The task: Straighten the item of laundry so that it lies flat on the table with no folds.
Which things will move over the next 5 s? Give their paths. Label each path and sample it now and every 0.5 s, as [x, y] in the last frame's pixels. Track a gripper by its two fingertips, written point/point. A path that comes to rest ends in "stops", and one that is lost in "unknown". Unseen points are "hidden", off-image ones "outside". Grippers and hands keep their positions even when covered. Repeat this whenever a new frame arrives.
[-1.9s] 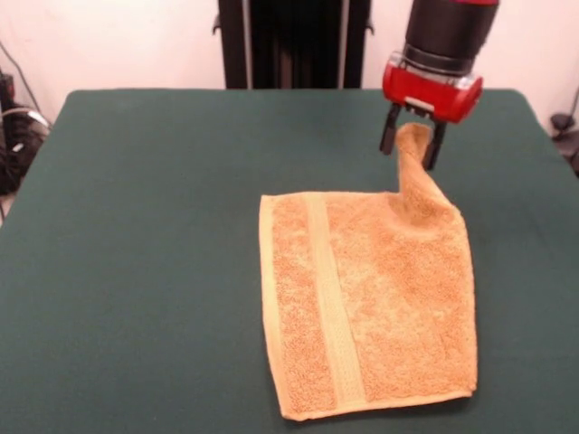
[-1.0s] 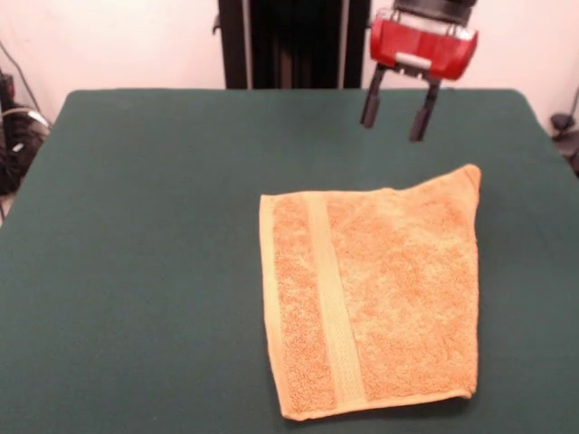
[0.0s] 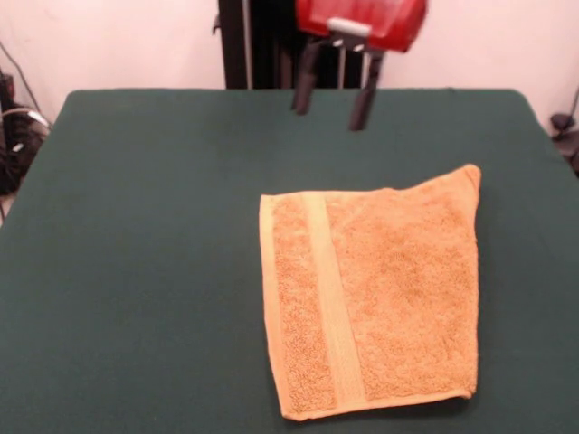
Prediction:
gripper: [333, 135]/[292, 122] [309, 176]/[270, 163] [318, 210]/[280, 200] [322, 248]/[286, 240] [317, 262]/[283, 255] [308, 259]/[274, 251] [288, 243]/[254, 235] [290, 242]/[257, 234] [295, 250]/[262, 243] [294, 250]/[264, 244] [284, 249]/[284, 249]

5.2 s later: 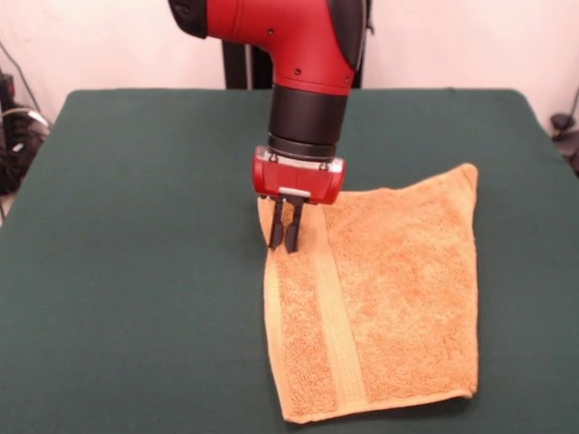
orange towel: [375, 294] [372, 291] [326, 261] [263, 225] [222, 194] [206, 182] [208, 184] [220, 201] stops
gripper: [284, 249]/[284, 249] [283, 243]/[283, 243] [250, 190]/[250, 190] [201, 138]/[201, 138] [169, 107]/[169, 107] [156, 92]/[156, 92] [169, 97]/[147, 89] [178, 98]/[149, 89] [189, 98]/[159, 88] [251, 102]/[219, 93] [346, 113]/[311, 105]

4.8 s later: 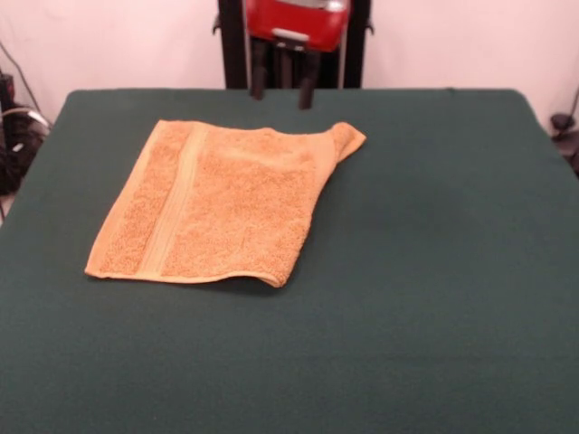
gripper: [306, 107]/[272, 99] [376, 125]/[343, 119] [368, 161]/[339, 156] [361, 174]/[332, 168] [361, 174]/[332, 169] [360, 173]/[331, 168] [327, 179]/[297, 172] [276, 195]/[244, 186] [272, 210]/[237, 200] [308, 222]/[269, 213] [306, 249]/[268, 239]

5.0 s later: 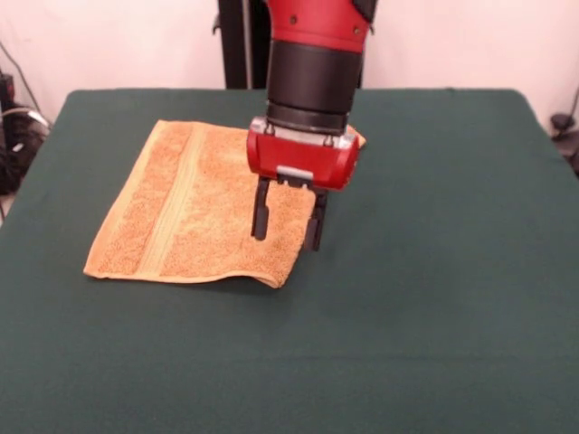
gripper: [306, 250]/[268, 241] [309, 275]/[275, 266] [308, 280]/[274, 271] [293, 242]/[258, 232] [229, 142]/[191, 127] [207, 157]/[171, 142] [235, 190]/[200, 177] [251, 203]/[218, 191] [256, 214]/[223, 203] [274, 236]/[242, 226] [288, 239]/[256, 230]

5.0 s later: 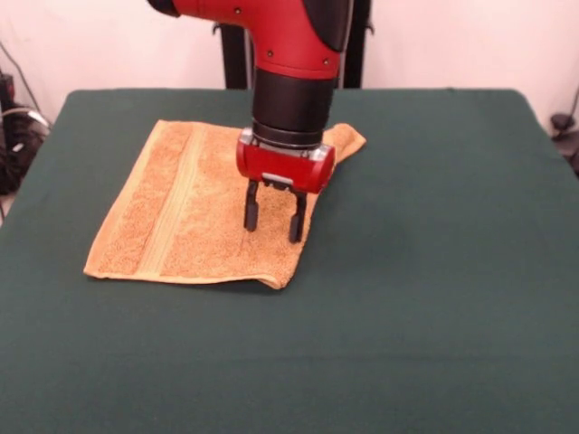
orange towel: [219, 202] [219, 202] [219, 202] [219, 202] [220, 203] [221, 203] [226, 202] [215, 176] [223, 250] stops
gripper: [290, 239]/[258, 230] [316, 228]/[283, 220] [315, 236]/[283, 228] [299, 253]/[268, 244] [281, 249]/[279, 248] [281, 248]/[280, 247] [273, 173]/[273, 173] [216, 118]/[212, 118] [281, 117]/[242, 121] [347, 126]/[304, 132] [433, 187]/[392, 190]

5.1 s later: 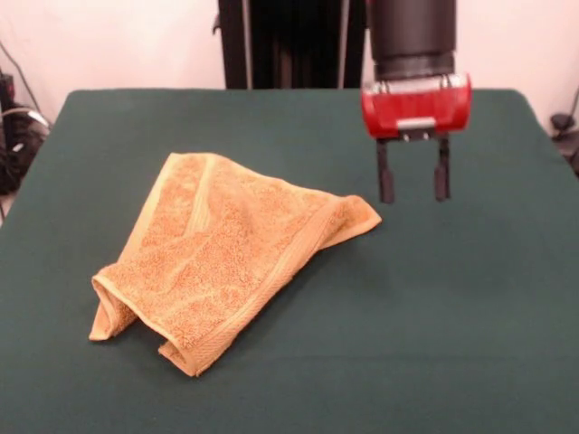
gripper: [436, 210]/[396, 210] [372, 235]/[337, 231] [324, 221]/[288, 214] [311, 211]/[274, 203] [317, 212]/[280, 205] [314, 213]/[278, 205] [314, 217]/[278, 210] [324, 226]/[290, 218] [338, 227]/[306, 220] [364, 213]/[333, 206] [378, 209]/[348, 202]

